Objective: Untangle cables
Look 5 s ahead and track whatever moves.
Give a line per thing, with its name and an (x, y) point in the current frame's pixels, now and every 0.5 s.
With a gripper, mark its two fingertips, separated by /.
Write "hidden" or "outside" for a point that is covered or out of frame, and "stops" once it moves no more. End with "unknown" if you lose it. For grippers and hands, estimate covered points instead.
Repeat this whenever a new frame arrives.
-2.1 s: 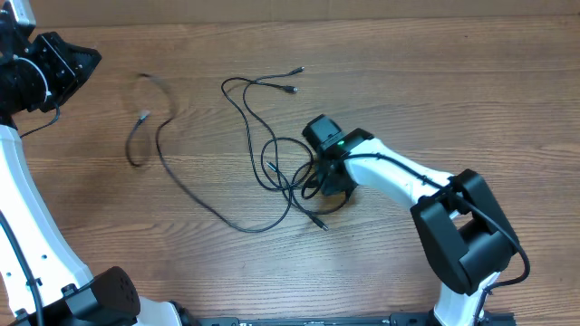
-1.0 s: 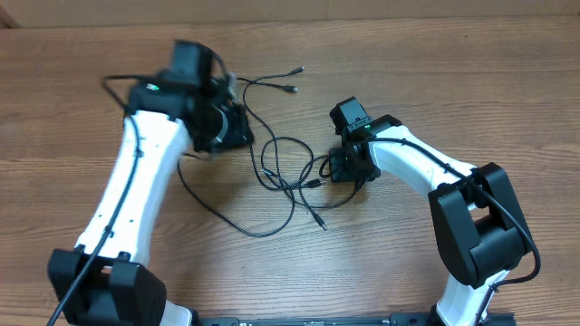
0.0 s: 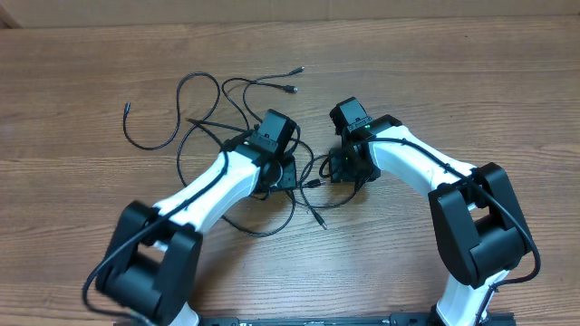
long black cable: (205, 158) (204, 158) (199, 150) (208, 131) (221, 104) (215, 85) (198, 116) (202, 144) (199, 151) stops
black cable with thick plugs: (274, 142) (274, 142) (270, 139) (270, 138) (273, 133) (275, 129) (273, 130) stops
robot's left gripper: (272, 182)/(289, 179) (280, 185)/(285, 184) (279, 159)/(279, 159) (281, 96)/(281, 96) (282, 28)/(282, 28) outside (112, 27)/(113, 27) (141, 99)/(141, 99) (138, 133)/(138, 133) (143, 133)/(143, 133) (144, 130)/(144, 130)
robot's right gripper: (335, 176)/(354, 176) (335, 177)/(354, 176) (340, 178)/(349, 177) (340, 178)/(347, 178) (326, 178)/(358, 174) (328, 177)/(357, 174) (333, 178)/(353, 175) (321, 175)/(351, 173) (272, 152)/(301, 145) (257, 149)/(284, 143) (257, 144)/(282, 141)

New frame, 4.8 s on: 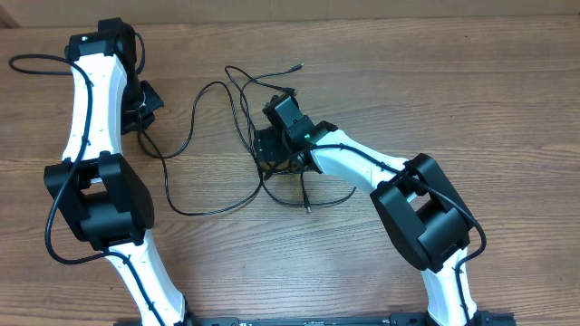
long black cable: (198, 151) (198, 153) (198, 153) (198, 153) (199, 152) (204, 150) (212, 155) (219, 158) stops
black cable with thick plugs: (269, 129) (269, 129) (269, 129) (269, 129) (271, 129) (282, 131) (291, 135) (311, 138) stops
black cable with slim plugs: (292, 158) (292, 158) (292, 158) (291, 158) (292, 158) (299, 158) (304, 159) (314, 158) stops
robot's left gripper: (143, 131)/(144, 130) (148, 137)/(148, 137) (149, 138)/(150, 138) (149, 138)/(150, 137) (149, 138)/(150, 137) (134, 122)/(171, 103) (214, 122)/(244, 114) (248, 159)/(270, 161) (278, 190)/(297, 197) (269, 194)/(290, 203) (285, 200)/(298, 211)
robot's right gripper: (257, 145)/(284, 140) (254, 144)/(280, 139) (258, 143)/(277, 141) (248, 142)/(270, 139) (255, 143)/(271, 141) (280, 145)/(280, 145) (291, 149)/(291, 149) (304, 151)/(305, 151) stops

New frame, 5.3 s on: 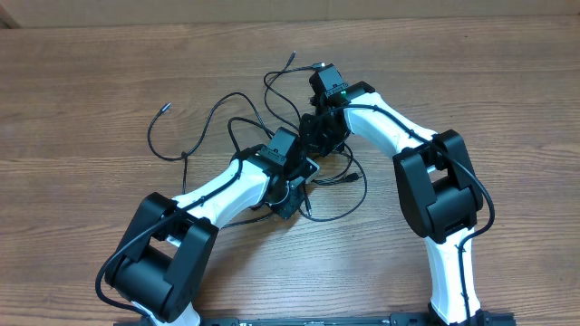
long black cable: (219, 161) (217, 155) (217, 133) (190, 91) (136, 81) (91, 113) (104, 138) (117, 164) (127, 184) stops
black cable with slim plugs: (314, 158) (307, 151) (296, 141) (294, 139) (302, 158) stops
robot's left gripper: (289, 205)/(289, 205) (270, 187)/(270, 187) (229, 102)/(229, 102) (141, 16)/(141, 16) outside outside (7, 138)/(7, 137) (33, 156)/(51, 137) (31, 111)/(62, 77) (165, 155)/(193, 126) (215, 193)/(245, 170)

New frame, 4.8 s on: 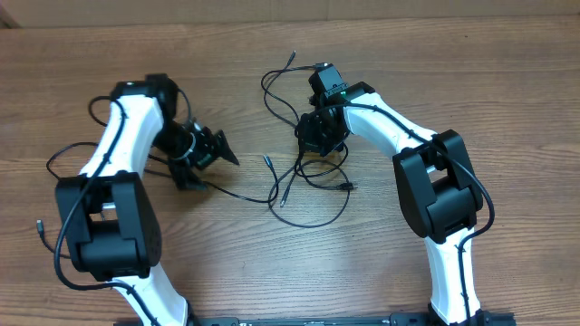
long black cable: (127, 184) (130, 186) (129, 167) (92, 143) (82, 153) (92, 168) (95, 172) (98, 175) (97, 170) (81, 165) (65, 161)
robot's left gripper: (207, 188)/(237, 164) (233, 202)/(251, 187) (252, 151)/(252, 151) (145, 36)/(145, 36) (88, 74)/(91, 71) (85, 103)/(105, 79) (157, 115)/(186, 100) (194, 151)/(224, 146) (212, 151)/(212, 151) (169, 130)/(169, 130) (112, 137)/(128, 130)

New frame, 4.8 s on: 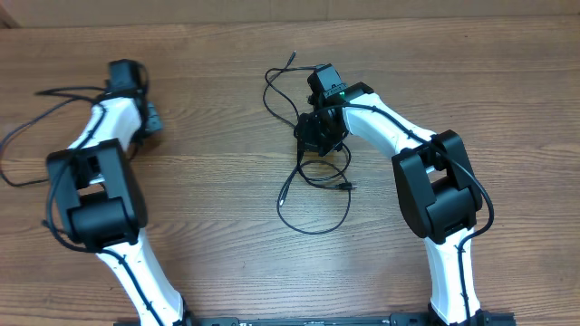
robot's left gripper: (131, 134)/(131, 133) (106, 131)/(143, 113) (148, 88)/(185, 71) (247, 101)/(286, 96) (271, 117)/(311, 113) (257, 117)/(296, 110) (259, 121)/(297, 114) (262, 115)/(297, 108) (275, 110)/(286, 108) (277, 108)/(284, 107) (280, 109)/(280, 109)
robot's right gripper: (301, 148)/(303, 149) (298, 147)/(303, 148) (296, 144)/(321, 151) (323, 145)/(352, 156) (315, 159)/(338, 165) (325, 138)/(351, 146) (326, 158)/(363, 168) (316, 157)/(348, 173) stops

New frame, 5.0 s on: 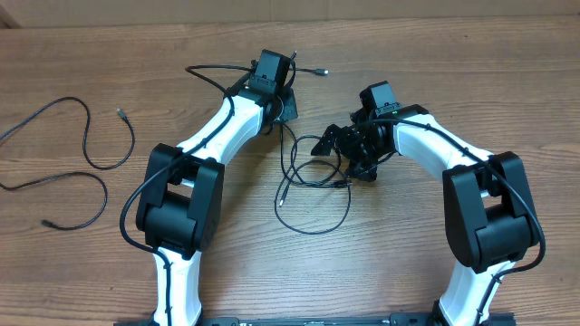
black cable with thick plugs: (304, 139) (304, 139) (304, 139) (304, 139) (294, 143) (281, 148) (278, 147) (283, 141) (284, 128) (280, 140) (273, 150)
robot's left gripper: (280, 109)/(280, 109) (274, 111)/(286, 109) (279, 115)/(280, 115) (283, 107)/(283, 107) (271, 86)/(271, 86) (225, 104)/(226, 104) (201, 107)/(201, 107) (255, 130)/(255, 130) (267, 124)/(268, 124) (275, 115)/(275, 115) (271, 119)/(275, 109)
robot's right gripper: (314, 156)/(345, 174) (314, 156)/(345, 174) (314, 156)/(345, 174) (314, 156)/(345, 174) (318, 160)/(340, 173) (326, 167)/(326, 167) (323, 167)/(323, 167) (310, 111)/(310, 111) (307, 101)/(307, 101) (283, 124)/(283, 124) (281, 135)/(281, 135)

